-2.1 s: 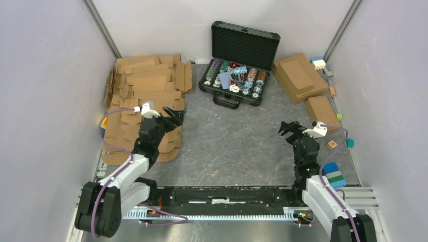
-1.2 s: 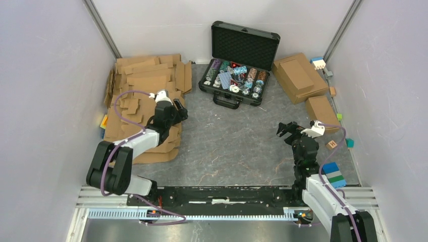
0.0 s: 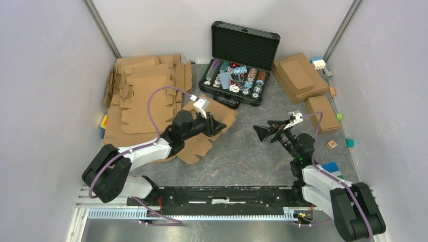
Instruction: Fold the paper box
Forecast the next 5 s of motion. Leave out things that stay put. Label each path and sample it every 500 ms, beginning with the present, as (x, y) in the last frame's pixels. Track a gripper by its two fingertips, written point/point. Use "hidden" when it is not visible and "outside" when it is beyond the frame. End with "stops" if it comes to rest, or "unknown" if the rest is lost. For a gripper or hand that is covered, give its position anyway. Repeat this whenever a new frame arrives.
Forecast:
brown cardboard box blank: (200, 129) (204, 133) (204, 133) (204, 133) (204, 133) (205, 132) (210, 132) (216, 136) (220, 135) (220, 133) (220, 130)
robot's left gripper: (223, 123)/(226, 125) (202, 115)/(215, 117) (180, 117)/(193, 115) (170, 126)/(186, 121) (166, 148)/(180, 138) (179, 150)/(182, 148) (183, 140)/(183, 140) (191, 142)/(191, 142) (196, 139)/(196, 139) (197, 136)/(197, 136) (197, 134)/(197, 134)
robot's right gripper: (254, 125)/(267, 121) (245, 126)/(257, 119) (235, 129)/(247, 123) (235, 132)/(247, 127) (235, 132)/(247, 126) (235, 132)/(247, 126) (235, 130)/(248, 123) (238, 127)/(251, 121) (242, 127)/(246, 125) (239, 129)/(246, 126) (239, 129)/(250, 125)

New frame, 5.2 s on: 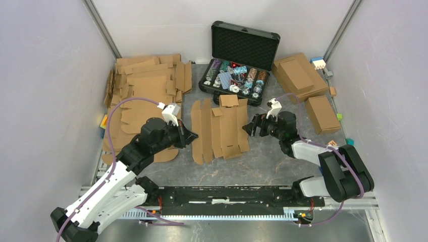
robot's left gripper: (198, 135)/(198, 135) (200, 138)/(200, 138) (195, 137)/(198, 138) (181, 138)/(194, 139) (174, 138)/(191, 137) (183, 133)/(196, 133) (200, 134)/(203, 136) (199, 134)/(199, 134) (200, 134)/(200, 134) (198, 132)/(198, 132) (201, 128)/(201, 128)
robot's right gripper: (243, 127)/(256, 124) (243, 128)/(252, 126) (246, 125)/(246, 125) (246, 125)/(246, 125) (246, 125)/(246, 125) (246, 125)/(246, 125) (246, 125)/(246, 125) (237, 132)/(245, 126) (235, 139)/(243, 132) (233, 142)/(243, 133) (232, 146)/(243, 135)

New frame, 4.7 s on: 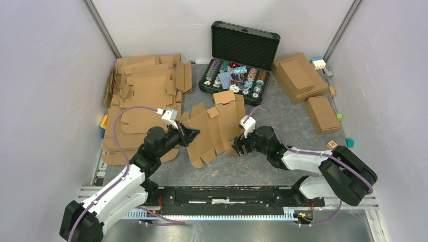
brown cardboard box blank: (213, 129) (215, 128) (222, 130) (226, 135) (227, 136) (229, 136) (232, 136) (236, 137) (237, 138) (235, 139) (233, 139)
robot's left gripper: (199, 130)/(199, 130) (203, 129)/(203, 129) (208, 131)/(208, 131) (209, 136)/(209, 136) (212, 138)/(212, 138) (213, 140)/(213, 140) (214, 138)/(214, 138) (216, 139)/(216, 139) (218, 141)/(218, 141) stops
robot's right gripper: (232, 145)/(242, 135) (233, 145)/(244, 135) (236, 142)/(248, 134) (240, 136)/(246, 132) (240, 136)/(243, 134) (242, 135)/(247, 133) (240, 137)/(253, 131) (242, 148)/(255, 140) (245, 152)/(254, 146) (240, 162)/(252, 152) (241, 156)/(250, 150)

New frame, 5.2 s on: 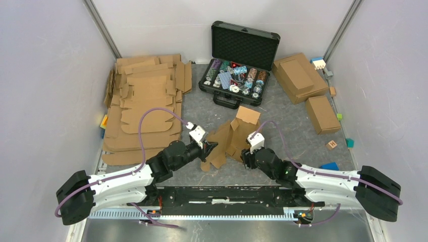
robot's right gripper: (241, 156)/(250, 150) (241, 153)/(247, 150) (236, 152)/(246, 149) (231, 157)/(245, 149) (232, 156)/(242, 151) (236, 153)/(243, 150) (236, 151)/(242, 149) (234, 149)/(245, 146) (240, 145)/(247, 143) (239, 144)/(245, 143) (238, 142)/(248, 140)

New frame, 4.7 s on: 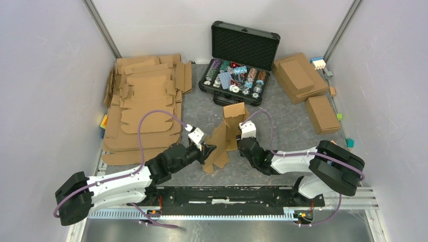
robot's right gripper: (239, 143)/(244, 141) (237, 142)/(247, 140) (236, 142)/(244, 141) (237, 140)/(244, 139) (238, 140)/(245, 139) (240, 143)/(248, 142) (236, 141)/(247, 141) (235, 141)/(248, 140) (238, 141)/(254, 140) (241, 139)/(257, 135) (244, 139)/(261, 134)

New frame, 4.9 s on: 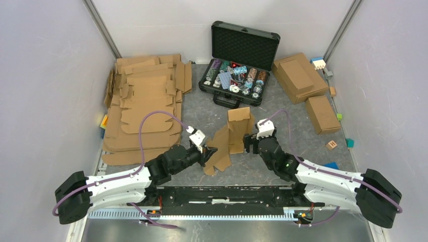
brown cardboard box blank: (231, 139) (230, 138) (229, 137) (229, 138) (230, 138) (231, 137) (233, 136) (238, 141) (244, 140) stops
robot's left gripper: (217, 148)/(217, 148) (217, 148)/(217, 148) (217, 148)/(217, 148) (217, 148)/(217, 148) (217, 148)/(217, 148) (215, 150)/(217, 152) (218, 144)/(219, 144) (229, 139)/(229, 139) (220, 128)/(235, 138) (193, 134)/(211, 140) (189, 151)/(205, 155)
robot's right gripper: (244, 138)/(261, 134) (241, 145)/(258, 139) (240, 142)/(256, 137) (237, 143)/(254, 137) (236, 138)/(253, 129) (239, 119)/(258, 109) (245, 121)/(264, 114) (256, 126)/(275, 120) (257, 136)/(276, 130) (249, 152)/(263, 143) (239, 169)/(249, 158)

